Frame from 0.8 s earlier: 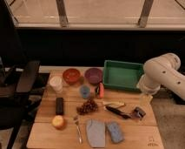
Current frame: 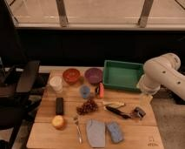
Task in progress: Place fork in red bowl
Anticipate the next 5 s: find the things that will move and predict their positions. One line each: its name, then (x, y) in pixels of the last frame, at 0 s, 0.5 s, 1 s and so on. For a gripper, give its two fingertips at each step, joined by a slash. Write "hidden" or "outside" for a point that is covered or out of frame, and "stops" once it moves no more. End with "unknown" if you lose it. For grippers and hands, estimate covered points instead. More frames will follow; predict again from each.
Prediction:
robot's right gripper: (142, 106)/(137, 89) (142, 106)/(137, 89) (142, 106)/(137, 89) (138, 105)/(132, 88) (118, 106)/(108, 90) (101, 119)/(85, 106) (99, 123)/(82, 110) (89, 124)/(71, 116) (82, 128)/(66, 121) (82, 131)/(67, 124) (83, 135)/(70, 127)

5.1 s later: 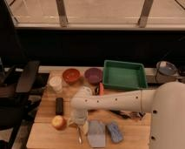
silver fork: (78, 129) (78, 128) (76, 130) (73, 114) (70, 97) (70, 87) (70, 82) (71, 73) (71, 67) (71, 69) (70, 73)
robot's right gripper: (82, 134)/(71, 128) (78, 130)/(76, 130) (76, 132)/(74, 131) (72, 121)/(71, 121) (70, 100)/(69, 99) (69, 86)/(68, 85) (69, 85)/(68, 84) (70, 77)/(70, 76) (71, 69)/(70, 68) (70, 72)/(69, 71) (72, 80)/(66, 71)

